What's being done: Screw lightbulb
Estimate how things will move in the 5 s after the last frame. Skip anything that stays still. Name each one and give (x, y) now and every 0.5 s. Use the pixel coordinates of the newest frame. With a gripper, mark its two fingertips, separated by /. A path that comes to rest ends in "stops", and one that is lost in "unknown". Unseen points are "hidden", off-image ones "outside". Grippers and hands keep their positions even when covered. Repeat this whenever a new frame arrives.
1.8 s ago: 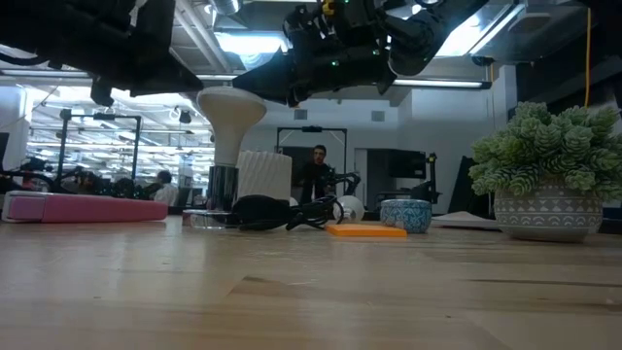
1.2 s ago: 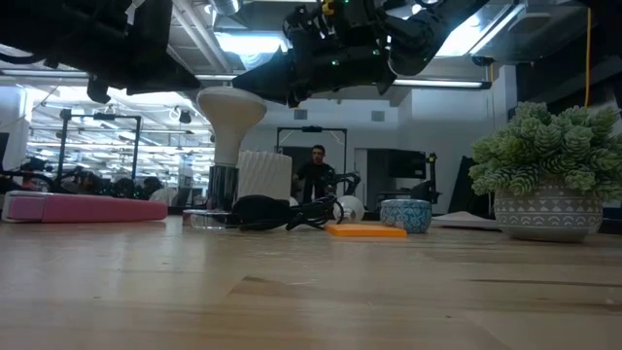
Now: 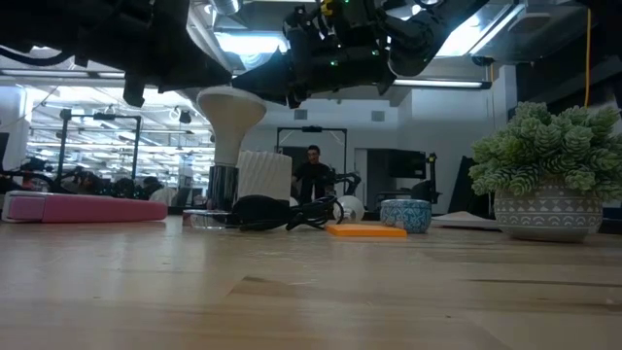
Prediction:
robot's left gripper: (228, 79)/(228, 78) (227, 80)/(227, 80) (243, 85)/(243, 85) (246, 88)/(246, 88) (238, 80)/(238, 80) (236, 75)/(236, 75) (226, 89)/(226, 89) (204, 82)/(204, 82) (201, 85)/(201, 85) (202, 48)/(202, 48) (214, 80)/(214, 80)

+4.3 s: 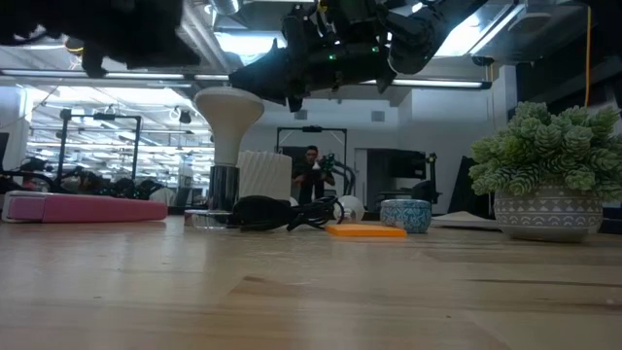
robot's left gripper: (196, 59)/(196, 59) (215, 79)/(215, 79) (209, 81)/(209, 81) (196, 90)/(196, 90) (196, 86)/(196, 86) (210, 53)/(210, 53) (218, 82)/(218, 82) (205, 94)/(205, 94) (196, 89)/(196, 89) (194, 76)/(194, 76) (224, 86)/(224, 86)

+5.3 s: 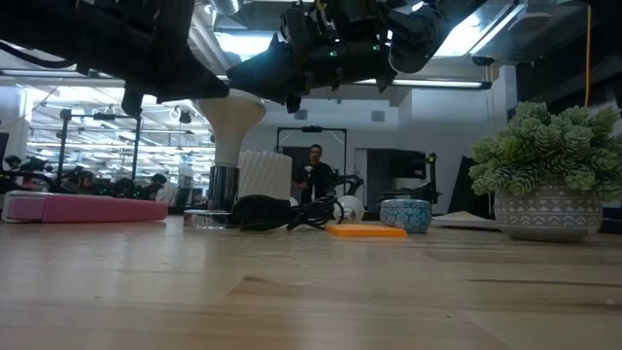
robot's left gripper: (225, 91)/(225, 91) (214, 88)/(214, 88) (206, 89)/(206, 89) (196, 88)/(196, 88) (195, 64)/(195, 64) (206, 63)/(206, 63) (212, 88)/(212, 88) (200, 82)/(200, 82) (194, 71)/(194, 71) (218, 93)/(218, 93) (205, 89)/(205, 89)

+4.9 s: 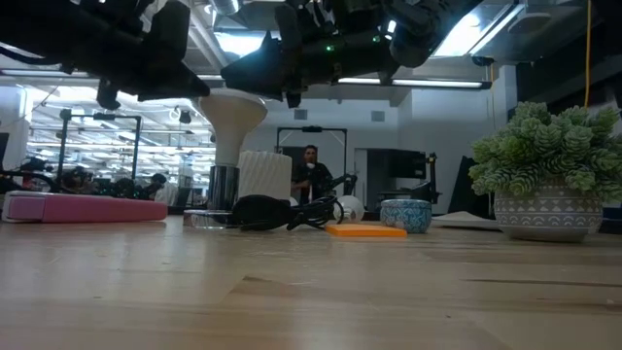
robot's left gripper: (207, 90)/(207, 90) (196, 97)/(196, 97) (196, 75)/(196, 75) (222, 100)/(222, 100) (224, 97)/(224, 97) (214, 94)/(214, 94) (206, 91)/(206, 91) (228, 91)/(228, 91) (230, 93)/(230, 93) (214, 72)/(214, 72) (215, 74)/(215, 74)
robot's right gripper: (223, 79)/(228, 88) (222, 78)/(226, 88) (222, 77)/(226, 87) (221, 75)/(226, 85) (221, 75)/(226, 85) (221, 74)/(226, 84) (221, 75)/(226, 85) (220, 70)/(225, 80) (222, 70)/(226, 80) (255, 82)/(259, 87) (267, 102)/(267, 103)

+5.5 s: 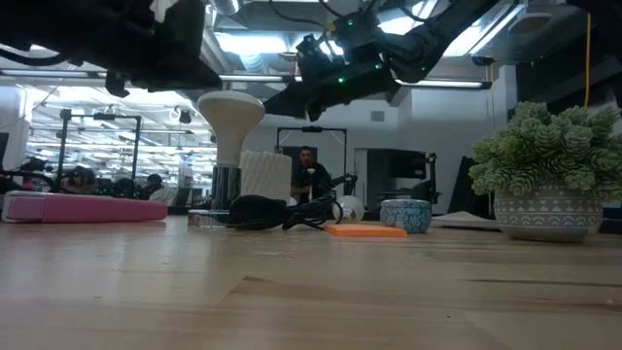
robot's left gripper: (217, 82)/(217, 82) (215, 90)/(215, 90) (207, 88)/(207, 88) (203, 81)/(203, 81) (213, 90)/(213, 90) (204, 91)/(204, 91) (203, 92)/(203, 92) (202, 92)/(202, 92) (202, 92)/(202, 92) (195, 82)/(195, 82) (210, 91)/(210, 91)
robot's right gripper: (258, 108)/(258, 108) (254, 106)/(254, 106) (255, 114)/(255, 114) (259, 114)/(259, 115) (247, 110)/(248, 110) (248, 114)/(248, 114) (246, 111)/(246, 112) (247, 116)/(247, 117) (242, 113)/(242, 114) (257, 121)/(257, 122) (267, 122)/(268, 122)

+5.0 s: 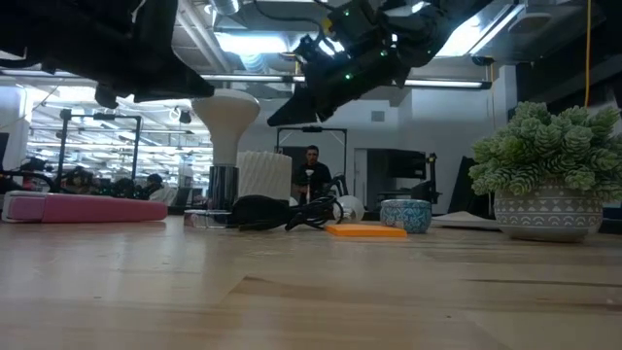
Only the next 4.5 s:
robot's left gripper: (210, 91)/(210, 91) (210, 98)/(210, 98) (209, 98)/(209, 98) (202, 93)/(202, 93) (201, 93)/(201, 93) (201, 93)/(201, 93) (200, 94)/(200, 94) (202, 95)/(202, 95) (198, 87)/(198, 87) (178, 49)/(178, 49)
robot's right gripper: (267, 122)/(268, 122) (260, 101)/(260, 102) (256, 108)/(256, 108) (253, 105)/(253, 105) (251, 104)/(252, 105) (251, 104)/(251, 105) (251, 104)/(251, 105) (253, 107)/(253, 108) (255, 101)/(255, 103) (260, 88)/(260, 88)

